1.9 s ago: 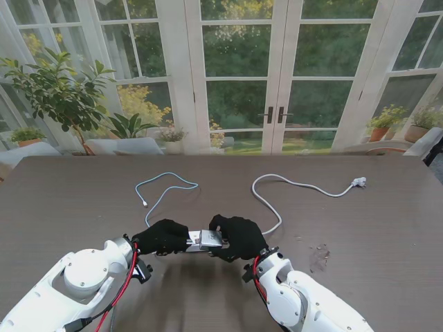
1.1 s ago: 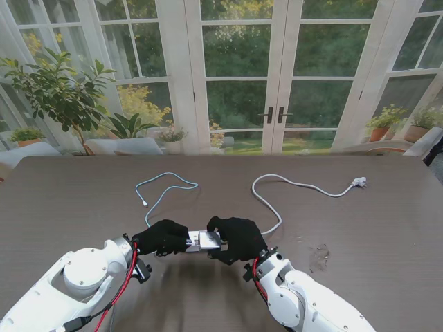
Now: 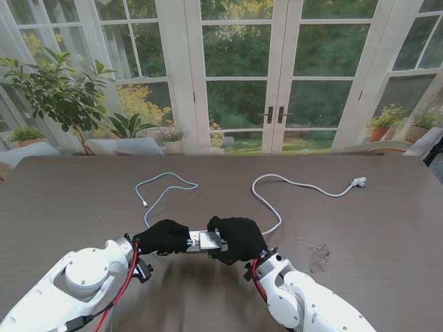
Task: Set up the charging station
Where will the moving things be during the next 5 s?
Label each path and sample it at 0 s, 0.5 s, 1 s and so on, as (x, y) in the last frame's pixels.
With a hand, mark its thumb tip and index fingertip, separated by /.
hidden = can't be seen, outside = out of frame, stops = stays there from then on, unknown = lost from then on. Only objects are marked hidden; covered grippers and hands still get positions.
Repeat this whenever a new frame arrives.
left robot hand: (192, 242)/(186, 248) (193, 241)/(187, 247) (193, 240)/(188, 247) (194, 241)/(189, 247) (195, 241)/(189, 248) (196, 240)/(190, 248) (197, 240)/(190, 247) (198, 239)/(191, 247) (199, 238)/(192, 246) stops

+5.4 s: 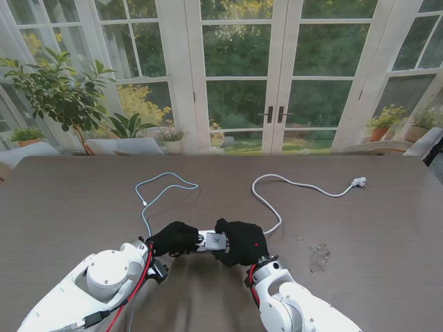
left robot hand: (203, 238)/(196, 248) (202, 233)/(196, 246) (203, 231)/(197, 244) (203, 229)/(198, 242) (202, 227)/(200, 238) (195, 223)/(197, 235) (191, 236)/(186, 243) (190, 243)/(187, 240) (190, 246)/(189, 240) (193, 242)/(186, 246) (194, 240)/(186, 246)

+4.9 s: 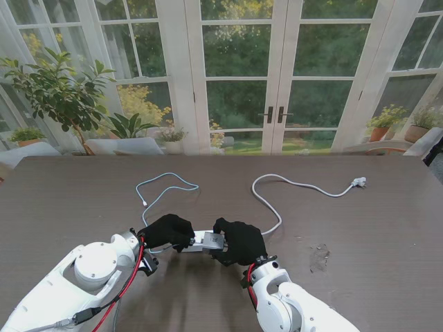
grey charger adapter: (213, 241) (214, 242) (215, 242) (215, 241) (215, 242) (215, 242) (214, 242) (210, 242) (207, 241) (205, 240) (204, 238)
left robot hand: (194, 241)/(186, 246) (197, 240)/(186, 247) (199, 237)/(188, 244) (201, 235)/(189, 242) (204, 234)/(190, 242) (206, 234)/(192, 240) (208, 232)/(193, 240) (210, 231)/(195, 239) (203, 233)/(191, 241) (196, 235)/(188, 243) (187, 240)/(182, 243)
right robot hand: (210, 253)/(216, 231) (211, 253)/(217, 232) (212, 253)/(219, 232) (212, 252)/(219, 232) (211, 252)/(220, 232) (210, 252)/(220, 232) (209, 252)/(219, 232) (207, 253)/(216, 232) (204, 252)/(213, 231) (201, 251)/(210, 229) (200, 250)/(209, 228)

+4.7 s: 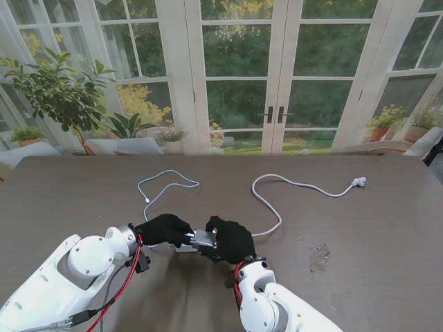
grey charger adapter: (204, 239) (204, 237) (204, 236) (204, 236) (204, 236) (203, 235) (203, 232) (202, 231) (202, 230) (200, 227) (199, 224)
light blue USB cable: (155, 199) (157, 200) (157, 199) (157, 199) (157, 199) (152, 196) (156, 192) (159, 191) (163, 190) (165, 189) (167, 188)
left robot hand: (193, 236)/(187, 243) (184, 242)/(179, 242) (182, 240)/(177, 242) (185, 242)/(179, 243) (186, 238)/(178, 243) (186, 220)/(176, 234) (192, 212)/(181, 221) (193, 206)/(181, 217) (194, 199)/(181, 213) (196, 193)/(183, 210) (201, 191)/(186, 209)
right robot hand: (200, 251)/(209, 229) (199, 249)/(208, 227) (199, 248)/(208, 226) (199, 248)/(208, 227) (199, 248)/(208, 227) (198, 247)/(208, 226) (197, 245)/(208, 223) (196, 244)/(208, 222) (195, 242)/(207, 222) (193, 240)/(206, 219) (192, 238)/(205, 217)

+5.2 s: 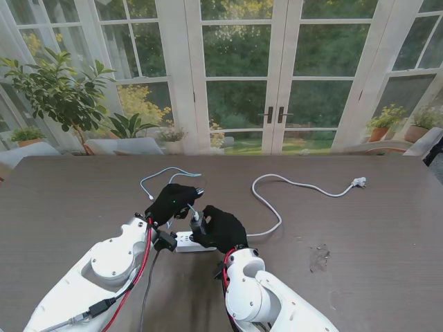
left robot hand: (203, 191)/(188, 210) (203, 195)/(186, 212) (202, 196)/(186, 214) (201, 197)/(184, 215) (200, 198)/(184, 215) (200, 199)/(183, 216) (201, 201)/(185, 219) stops

